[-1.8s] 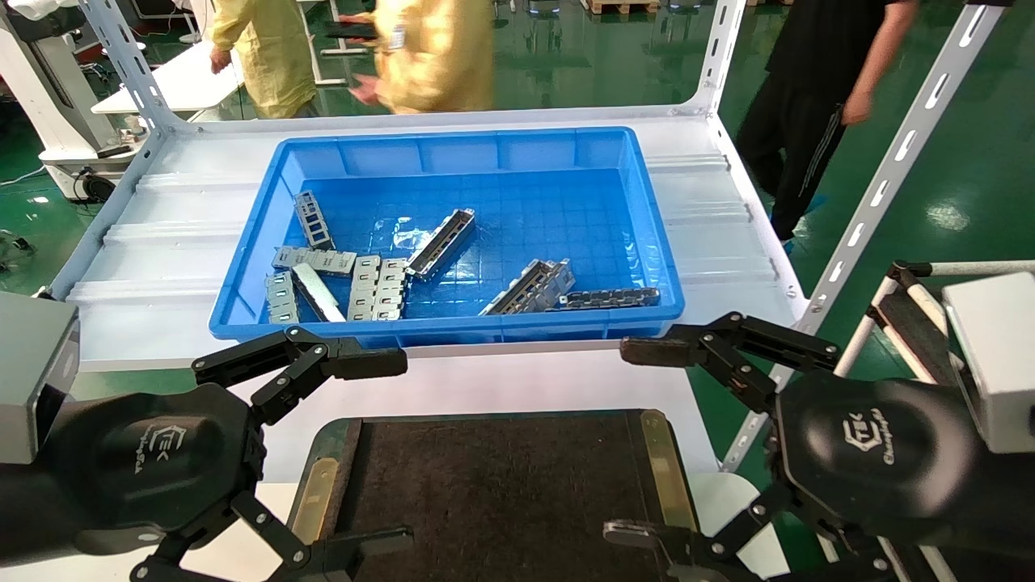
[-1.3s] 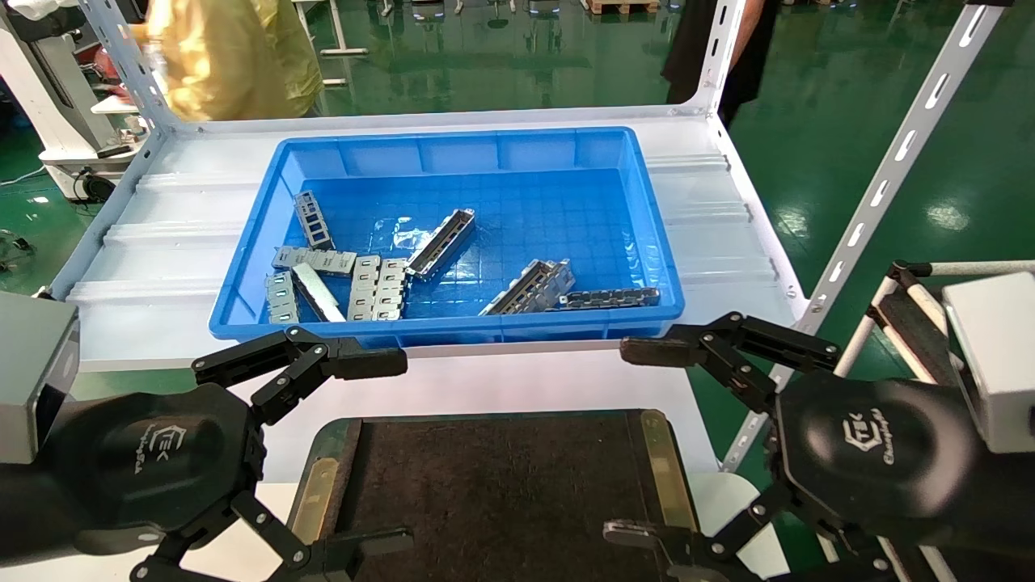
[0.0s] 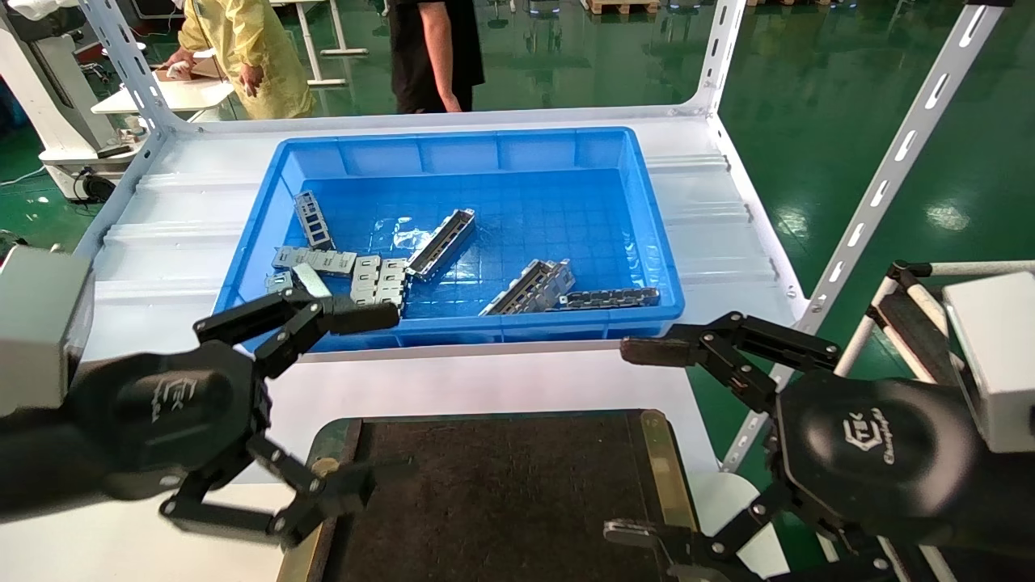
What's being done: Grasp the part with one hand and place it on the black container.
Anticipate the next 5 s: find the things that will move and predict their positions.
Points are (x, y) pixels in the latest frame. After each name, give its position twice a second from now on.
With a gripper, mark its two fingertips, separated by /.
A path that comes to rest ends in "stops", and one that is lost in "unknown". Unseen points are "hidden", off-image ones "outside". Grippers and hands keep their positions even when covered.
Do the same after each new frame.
perforated metal bracket: (440, 244) (440, 244) (440, 244) (440, 244) (440, 244) (440, 244) (441, 244) (444, 245) (449, 237) (465, 179) (517, 194)
robot's left gripper: (406, 442)/(391, 324) (440, 340)/(408, 256) (459, 254)/(415, 199) (466, 218)/(421, 178) (466, 221)/(420, 191) (462, 239)/(415, 216) (458, 247)/(417, 229) (455, 248)/(430, 237) (447, 235)/(435, 230) (467, 179)/(455, 173) (516, 194)/(505, 186)
robot's right gripper: (674, 516)/(675, 374) (674, 516)/(675, 374) (674, 516)/(675, 374) (674, 516)/(675, 374) (674, 516)/(675, 374) (673, 516)/(675, 375) (666, 505)/(668, 380) (652, 476)/(654, 400) (645, 447)/(646, 424) (645, 439)/(645, 432) (645, 439)/(645, 432)

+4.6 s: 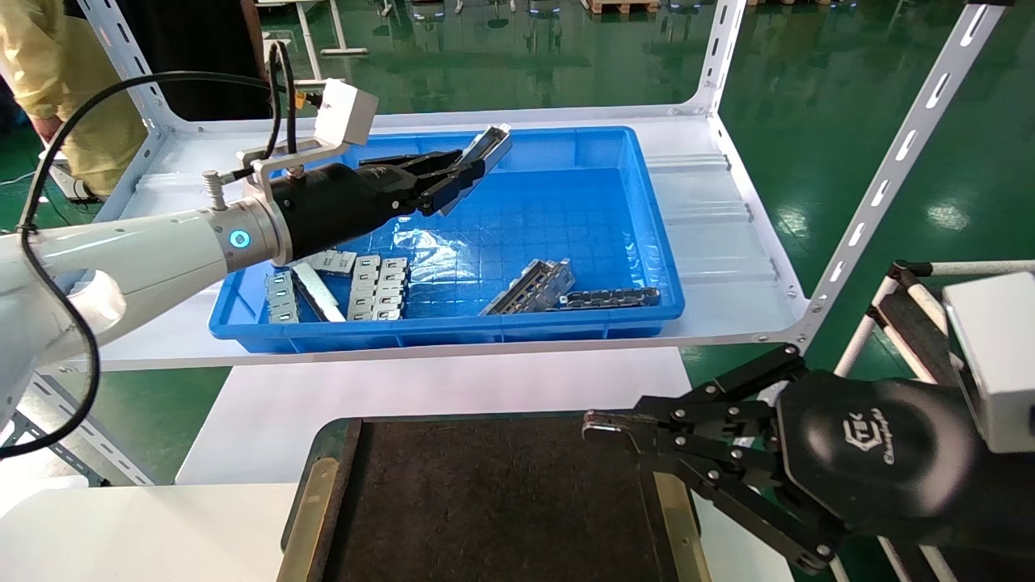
perforated metal bracket: (472, 170) (529, 200) (613, 404) (586, 457) (566, 471) (548, 466) (530, 466) (521, 470) (514, 477) (498, 480) (496, 480)
robot's left gripper: (474, 172)/(463, 166) (530, 215)/(520, 206) (594, 395)/(586, 382) (590, 482)/(579, 472) (568, 471)/(556, 467) (555, 463)/(543, 461) (534, 464)/(522, 464) (523, 466)/(511, 467) (513, 474)/(501, 476) (501, 474)/(487, 477) (518, 457)/(491, 462)
robot's right gripper: (645, 439)/(645, 432) (645, 439)/(645, 432) (645, 439)/(645, 432) (645, 439)/(645, 432) (645, 439)/(645, 432) (645, 439)/(645, 432) (645, 439)/(645, 432) (645, 439)/(645, 432) (645, 439)/(645, 432) (645, 441)/(646, 429) (647, 462)/(650, 411)

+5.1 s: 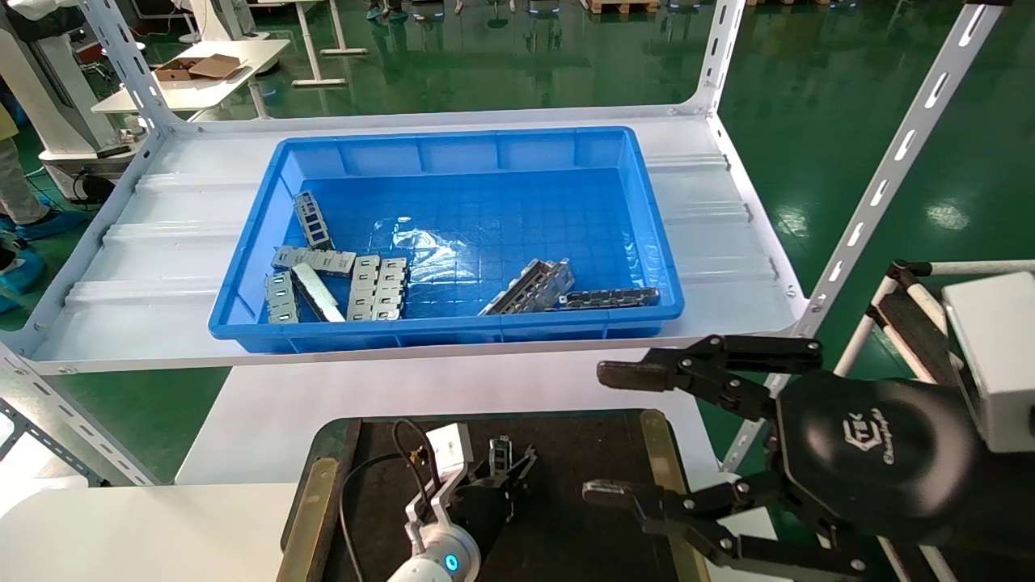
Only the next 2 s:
robot's left gripper: (523, 455)/(493, 460) (536, 456)/(489, 454) (548, 470)/(497, 452) (525, 517)/(481, 479) (488, 552)/(456, 493)
robot's right gripper: (649, 468)/(652, 406) (664, 501)/(666, 383) (673, 515)/(674, 375) stops

